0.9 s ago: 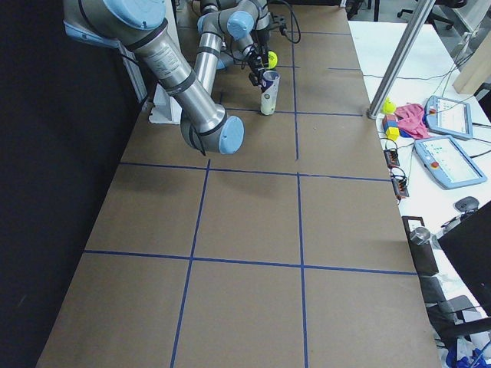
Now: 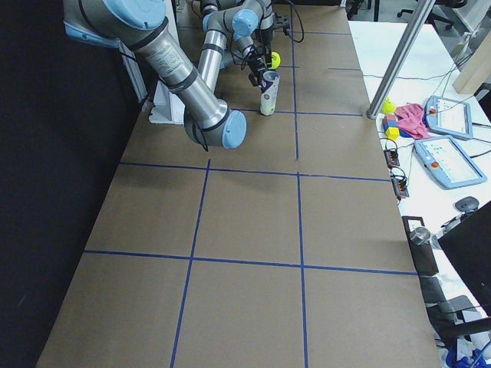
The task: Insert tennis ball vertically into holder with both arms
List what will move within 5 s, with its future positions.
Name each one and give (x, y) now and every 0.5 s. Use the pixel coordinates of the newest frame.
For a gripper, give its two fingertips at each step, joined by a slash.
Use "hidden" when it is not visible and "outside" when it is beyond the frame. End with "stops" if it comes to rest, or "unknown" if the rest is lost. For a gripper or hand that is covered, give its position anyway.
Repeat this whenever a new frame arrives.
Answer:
robot's left gripper: (277, 89)/(265, 93) (276, 89)/(264, 93) (276, 89)/(264, 93) (277, 87)/(263, 92) (278, 79)/(263, 84) (278, 68)/(263, 72) (286, 60)/(270, 65) (295, 49)/(281, 57) (309, 37)/(295, 46) (318, 20)/(306, 31) outside/(306, 6)
robot's right gripper: (268, 59)/(270, 67) (267, 55)/(270, 67) (267, 54)/(269, 67) (270, 52)/(272, 66) (278, 55)/(282, 69) (285, 62)/(290, 77) (296, 91)/(305, 106) (296, 133)/(311, 150) (277, 179)/(293, 200) (259, 211)/(270, 236) (248, 228)/(255, 255)

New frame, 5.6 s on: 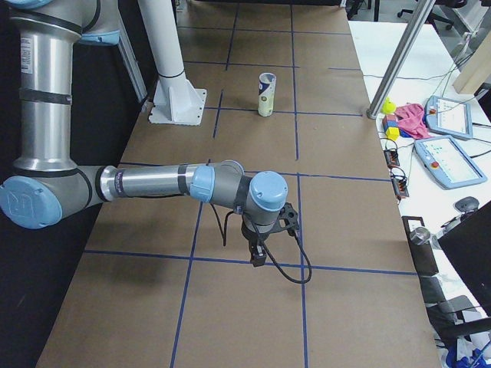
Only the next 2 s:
robot's left gripper: outside/(282, 1) outside/(272, 2) stops

